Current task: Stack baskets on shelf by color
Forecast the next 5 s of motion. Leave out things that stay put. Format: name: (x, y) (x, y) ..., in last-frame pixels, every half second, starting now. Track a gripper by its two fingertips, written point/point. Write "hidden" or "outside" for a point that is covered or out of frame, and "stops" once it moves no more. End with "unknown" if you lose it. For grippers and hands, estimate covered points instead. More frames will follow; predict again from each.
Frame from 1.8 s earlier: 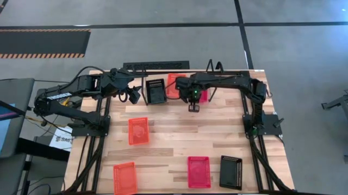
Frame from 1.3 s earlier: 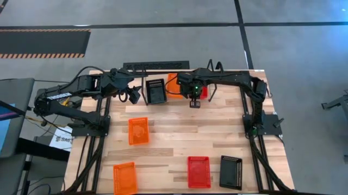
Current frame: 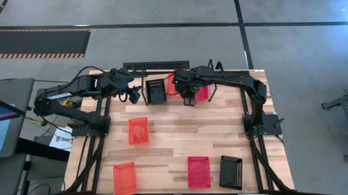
robot's right gripper: (187, 95)/(188, 90) (176, 88)/(176, 88) (173, 88)/(173, 88) (173, 97)/(173, 97) (171, 95)/(171, 95) (173, 93)/(173, 93) (175, 97)/(175, 97) (175, 95)/(175, 95) (162, 107)/(162, 107) (157, 110)/(157, 110) (153, 106)/(153, 106)

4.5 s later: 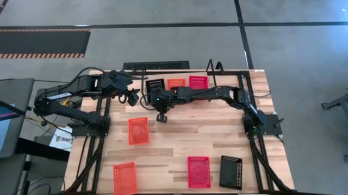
robot's right gripper: (157, 110)/(157, 110) (153, 106)/(153, 106) (152, 109)/(152, 109) (154, 112)/(154, 112) (153, 106)/(153, 106) (151, 102)/(151, 102) (175, 108)/(175, 108) (185, 125)/(185, 125) (206, 144)/(206, 144) (202, 158)/(204, 156) (194, 160)/(195, 156)

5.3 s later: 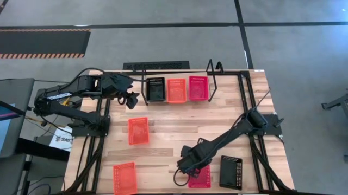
pink plastic basket: (199, 172) (200, 172) (199, 171) (190, 140) (183, 101) (187, 83) (193, 82) (200, 81) (199, 79) (202, 84) (202, 87)
robot's right gripper: (196, 161)/(198, 157) (195, 159)/(197, 153) (197, 158)/(198, 155) (194, 136)/(194, 136) (180, 89)/(180, 89) (190, 68)/(190, 67) (194, 76)/(194, 76) (197, 72)/(197, 72) (197, 69)/(197, 69) (199, 74)/(199, 74) (200, 77)/(200, 77)

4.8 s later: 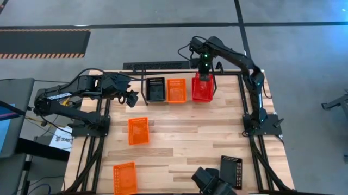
robot's right gripper: (201, 77)/(201, 77) (199, 77)/(199, 75) (199, 76)/(199, 74) (201, 72)/(201, 72) (201, 72)/(201, 72) (200, 76)/(200, 76) (200, 91)/(200, 91) (195, 81)/(195, 81) (194, 77)/(194, 77) (194, 85)/(194, 85) (193, 83)/(193, 83)

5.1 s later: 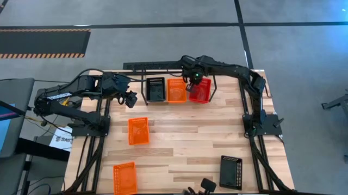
orange plastic basket: (139, 131) (139, 131) (139, 131) (139, 131) (139, 131) (139, 131) (139, 131) (139, 131) (139, 131) (138, 129) (147, 108)
robot's left gripper: (130, 87)/(137, 93) (130, 87)/(137, 93) (129, 87)/(136, 93) (120, 96)/(129, 99) (129, 122)/(137, 127) (144, 135)/(146, 144) (143, 138)/(145, 148) (144, 139)/(145, 148) (143, 137)/(143, 146) (145, 142)/(145, 142) (147, 129)/(147, 129)
robot's right gripper: (194, 82)/(194, 82) (190, 80)/(190, 80) (192, 79)/(192, 79) (201, 70)/(201, 70) (204, 72)/(204, 72) (197, 77)/(197, 77) (198, 81)/(198, 81) (203, 82)/(203, 82) (209, 82)/(209, 82) stops

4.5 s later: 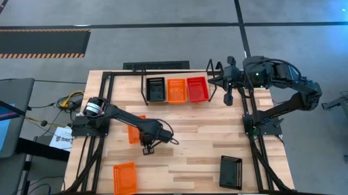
orange plastic basket: (138, 129) (147, 108) (156, 86) (164, 81) (171, 88) stops
robot's left gripper: (145, 142)/(145, 142) (147, 129)/(147, 129) (158, 96)/(158, 96) (173, 94)/(173, 94) (178, 100)/(178, 100) (180, 99)/(180, 99) (176, 99)/(176, 99) (177, 95)/(177, 99) (174, 95)/(175, 100) (177, 95)/(178, 100) (183, 88)/(185, 93)

